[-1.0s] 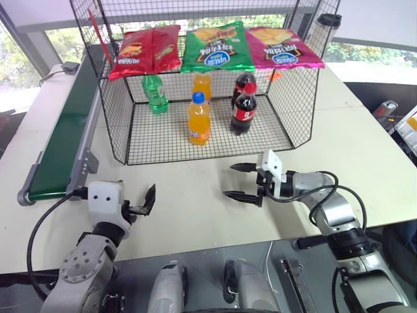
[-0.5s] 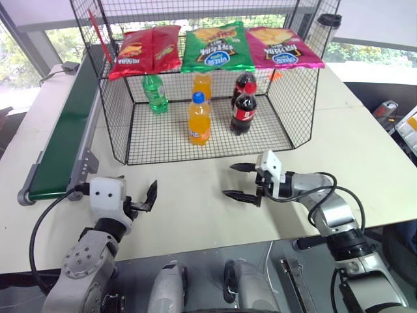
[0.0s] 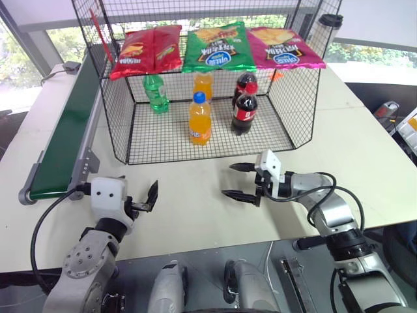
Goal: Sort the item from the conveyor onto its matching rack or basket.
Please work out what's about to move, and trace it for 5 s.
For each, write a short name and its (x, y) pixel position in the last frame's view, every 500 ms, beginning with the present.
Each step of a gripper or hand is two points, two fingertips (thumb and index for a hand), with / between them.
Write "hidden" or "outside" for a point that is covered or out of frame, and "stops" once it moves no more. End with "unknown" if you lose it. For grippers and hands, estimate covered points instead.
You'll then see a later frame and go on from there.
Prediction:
green soda bottle with yellow cap: hidden (18, 47) (79, 53) (69, 65) (61, 84) (48, 108) (35, 144) (25, 163) (8, 151) (63, 123) (141, 125)
left gripper: (124, 176)/(158, 180) (124, 175)/(158, 179) (121, 173)/(154, 176) (102, 171)/(138, 173) (31, 175)/(70, 169) (22, 175)/(61, 168) (20, 166)/(61, 162) (13, 163)/(49, 158) (0, 153)/(31, 146) (56, 138)/(94, 132) (129, 135)/(160, 136)
right gripper: (229, 166)/(221, 191) (220, 162)/(212, 190) (215, 158)/(209, 188) (214, 160)/(209, 190) (215, 161)/(209, 191) (215, 161)/(209, 191) (214, 161)/(208, 191) (214, 162)/(208, 192) (214, 162)/(208, 192) (213, 152)/(207, 182) (220, 151)/(210, 177)
human hand: outside (14, 43)/(30, 50) (70, 47)/(87, 48) outside outside outside outside outside outside outside outside

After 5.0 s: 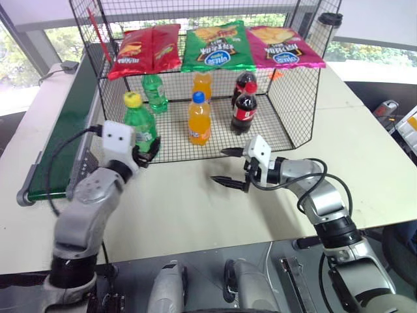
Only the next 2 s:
green soda bottle with yellow cap: (141, 125) (154, 121) (154, 127) stops
left gripper: (129, 135)/(160, 136) (145, 130)/(168, 131) (142, 128)/(170, 128) (137, 143)/(167, 145) (132, 166)/(164, 170)

